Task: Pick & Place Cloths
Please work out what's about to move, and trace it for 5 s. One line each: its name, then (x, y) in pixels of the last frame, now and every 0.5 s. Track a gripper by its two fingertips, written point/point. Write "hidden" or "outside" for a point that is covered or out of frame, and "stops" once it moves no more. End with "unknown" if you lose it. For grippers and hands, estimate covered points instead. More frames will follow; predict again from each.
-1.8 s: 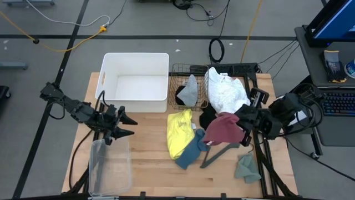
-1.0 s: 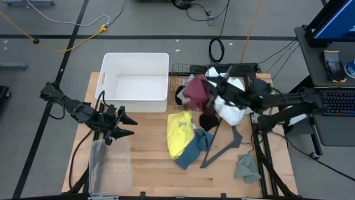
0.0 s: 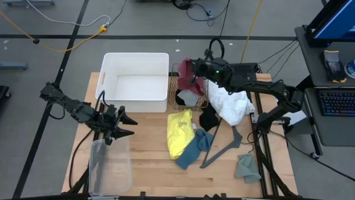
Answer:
maroon cloth: (190, 77) (192, 82) stops
robot's right gripper: (187, 59)/(187, 59) (190, 74)/(190, 74) (188, 87)/(188, 87) (187, 88)/(188, 86) (191, 92)/(193, 86) (209, 117)/(209, 109) (214, 123)/(214, 116) (212, 122)/(214, 115) (210, 123)/(213, 117) (212, 122)/(215, 116) (214, 121)/(216, 118)

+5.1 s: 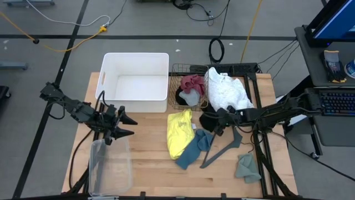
black sock: (209, 118) (205, 122) (202, 121) (197, 117) (189, 116) (183, 112) (182, 106) (179, 106) (177, 107) (175, 107) (170, 110)
robot's left gripper: (138, 124)/(134, 133) (136, 121)/(131, 130) (136, 118)/(131, 126) (139, 117)/(134, 127) (148, 112)/(146, 123) (163, 113)/(164, 125) (177, 110)/(179, 121) (179, 102)/(183, 113) (181, 100)/(184, 110) (181, 99)/(184, 106) (184, 106)/(184, 106)
robot's right gripper: (214, 121)/(216, 119) (207, 124)/(207, 124) (206, 116)/(206, 116) (207, 106)/(207, 106) (194, 110)/(194, 110) (188, 106)/(188, 106) (188, 100)/(188, 100) (186, 101)/(186, 101) (181, 107)/(181, 107) (182, 107)/(182, 107) (182, 111)/(182, 109)

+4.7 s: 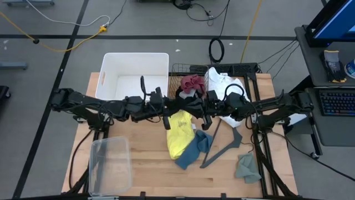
black sock: (175, 106) (167, 112) (160, 119) (147, 133) (132, 150) (118, 167) (107, 166) (113, 165) (119, 166) (118, 168) (118, 169)
robot's left gripper: (183, 101)/(183, 103) (182, 109)/(182, 109) (166, 118)/(166, 118) (146, 132)/(146, 132) (124, 156)/(124, 156) (104, 169)/(104, 169) (100, 168)/(100, 168) (108, 168)/(108, 168) (114, 168)/(114, 168) stops
robot's right gripper: (182, 107)/(182, 107) (183, 118)/(181, 114) (190, 124)/(187, 119) stops

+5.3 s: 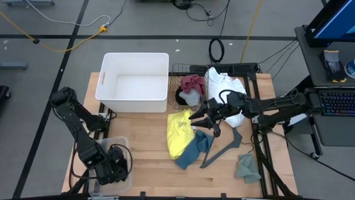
grey-green sock: (247, 169) (247, 169) (247, 169) (247, 169) (247, 169) (247, 169) (247, 169) (247, 169) (248, 169) (248, 171) (233, 163)
robot's left gripper: (111, 168)/(115, 171) (106, 167)/(112, 173) (114, 155)/(117, 159) (124, 134)/(125, 140) (127, 121)/(127, 130) (127, 118)/(127, 127) (127, 118)/(127, 127) (127, 118)/(127, 127) (127, 118)/(127, 127) (127, 118)/(127, 127) (131, 118)/(132, 127)
robot's right gripper: (191, 124)/(189, 119) (196, 137)/(193, 132) (209, 149)/(206, 145) (233, 164)/(230, 160) (249, 170)/(246, 165) (250, 172)/(248, 167) (249, 173)/(247, 168) (247, 173)/(246, 168) (246, 171)/(246, 166) (245, 169)/(245, 169) (229, 173)/(229, 172)

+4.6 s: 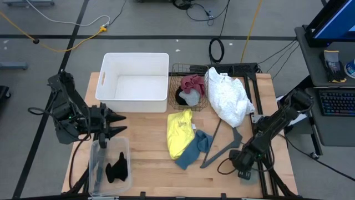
grey-green sock: (248, 171) (229, 161) (210, 152) (194, 141) (180, 130) (173, 127) (172, 119) (172, 114) (172, 110) (171, 113) (163, 116)
robot's left gripper: (127, 118)/(127, 127) (133, 119)/(135, 128) (143, 123)/(146, 132) (158, 127)/(160, 137) (168, 128)/(169, 139) (169, 127)/(171, 138) (170, 123)/(172, 133) (172, 113)/(175, 122) (173, 107)/(175, 113) (172, 110)/(173, 111) (161, 111)/(161, 111)
robot's right gripper: (244, 170)/(244, 170) (225, 171)/(225, 171) (212, 155)/(212, 155) (202, 132)/(202, 132) (184, 128)/(184, 128) (176, 127)/(176, 127) (174, 120)/(174, 120) (174, 116)/(174, 116) (174, 117)/(174, 117) (174, 129)/(174, 126) (176, 134)/(176, 129)

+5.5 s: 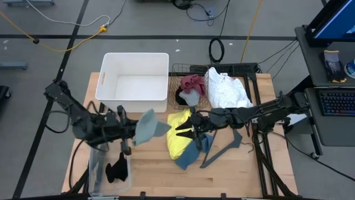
grey-green sock: (149, 128) (130, 137) (120, 147) (115, 156) (118, 160) (119, 161) (119, 150) (118, 141) (116, 147) (115, 153) (115, 161)
robot's left gripper: (147, 123)/(147, 123) (130, 133)/(130, 133) (120, 145)/(120, 145) (116, 156)/(116, 156) (115, 168)/(115, 168) (110, 162)/(110, 162) (113, 145)/(113, 145) (115, 140)/(115, 140) (114, 147)/(114, 147) (106, 156)/(106, 156) (108, 164)/(108, 164)

